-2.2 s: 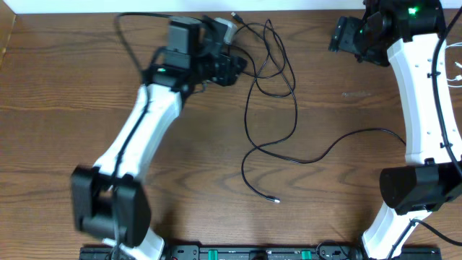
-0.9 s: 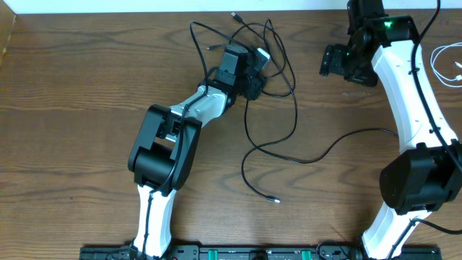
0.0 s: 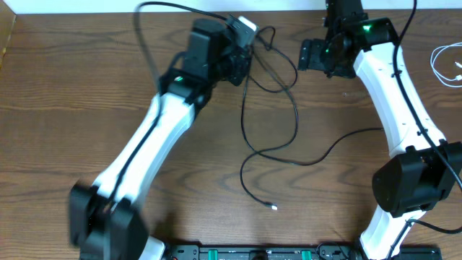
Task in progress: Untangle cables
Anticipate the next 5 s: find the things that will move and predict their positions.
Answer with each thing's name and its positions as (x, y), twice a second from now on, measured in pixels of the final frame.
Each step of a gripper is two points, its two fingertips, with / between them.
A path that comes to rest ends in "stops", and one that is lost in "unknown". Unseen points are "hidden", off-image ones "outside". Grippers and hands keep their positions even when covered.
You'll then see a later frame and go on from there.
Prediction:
black cable with silver plugs: (269, 108) (253, 126) (253, 134) (253, 137) (287, 105) (361, 79) (311, 100) (289, 105) (293, 105) (295, 101) (296, 94)
thin black cable: (285, 112) (266, 123) (263, 123) (260, 123) (271, 92) (368, 119) (319, 126) (290, 129) (293, 134) (260, 119) (186, 91)
robot's left gripper: (245, 48)/(246, 49) (203, 16)/(204, 17) (198, 16)/(199, 17) (186, 23)/(187, 24) (142, 48)/(143, 48) (134, 63)/(135, 62) (180, 59)/(194, 61) (226, 62)/(242, 70) (265, 65)/(282, 69) (260, 59)/(261, 59) (140, 22)/(141, 22)
robot's right gripper: (300, 63)/(331, 68) (265, 67)/(291, 63) (232, 91)/(248, 77) (241, 96)/(241, 96) (302, 42)/(302, 42) (371, 29)/(371, 29) (294, 41)/(294, 41) (292, 41)/(292, 41) (290, 42)/(290, 42) (305, 54)/(305, 54) (346, 66)/(346, 66)

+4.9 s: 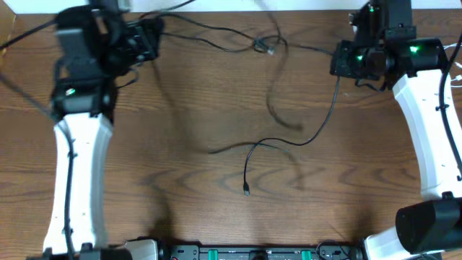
black cable with silver plugs: (292, 94) (310, 94) (314, 88) (426, 43) (434, 122) (433, 151) (428, 157) stops
thin black cable: (191, 83) (164, 121) (159, 119) (160, 124) (161, 124) (174, 122) (193, 118) (198, 120) (197, 122) (211, 119) (233, 117)
robot's left gripper: (163, 23)/(164, 23) (108, 26)/(109, 26) (106, 38)/(108, 38) (108, 42)/(109, 41) (109, 43)/(110, 43) (135, 42)/(136, 42) (158, 15)/(160, 15) outside outside outside outside
robot's right gripper: (334, 63)/(334, 63) (354, 81)/(354, 81) (359, 62)/(359, 62) outside outside outside (399, 14)/(427, 24) (262, 36)/(284, 21) (186, 74)/(192, 56) (153, 80)/(154, 64) (173, 68)/(173, 68)

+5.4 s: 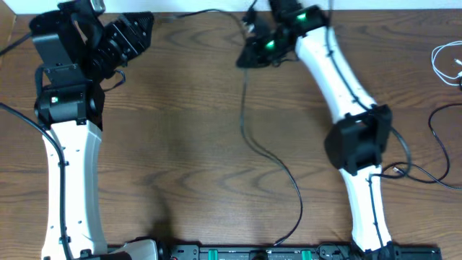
thin black cable: (251, 116) (325, 40) (431, 47) (446, 56) (436, 61) (435, 62) hidden hidden (435, 62) stops
robot's left gripper: (135, 28)/(153, 18) (132, 37)/(159, 26) (132, 37)/(159, 26) (132, 37)/(159, 26) (132, 36)/(159, 26) (114, 40)/(145, 34) (123, 73)/(151, 63) stops
robot's right gripper: (241, 62)/(241, 62) outside outside outside outside (383, 28)/(420, 31) (350, 59)/(397, 54) (361, 69)/(413, 67) (358, 70)/(408, 69) (362, 62)/(415, 57) (361, 91)/(413, 83)

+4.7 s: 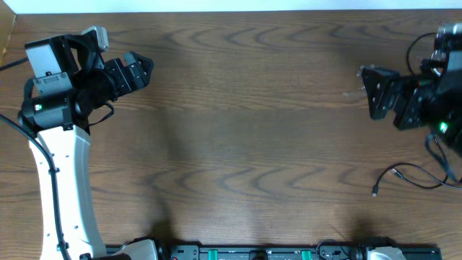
robot's left gripper: (123, 74)/(151, 63) (123, 74)/(151, 63) (123, 74)/(151, 63) (123, 74)/(151, 63) (123, 74)/(151, 63) (123, 74)/(151, 63) (123, 74)/(151, 63) (112, 83)/(144, 73) (118, 107)/(157, 113) (127, 137)/(165, 142) (129, 145)/(165, 149)
robot's right gripper: (363, 72)/(416, 64) (357, 101)/(407, 95) (348, 130)/(393, 123) (346, 139)/(389, 133) (338, 146)/(377, 143) stops

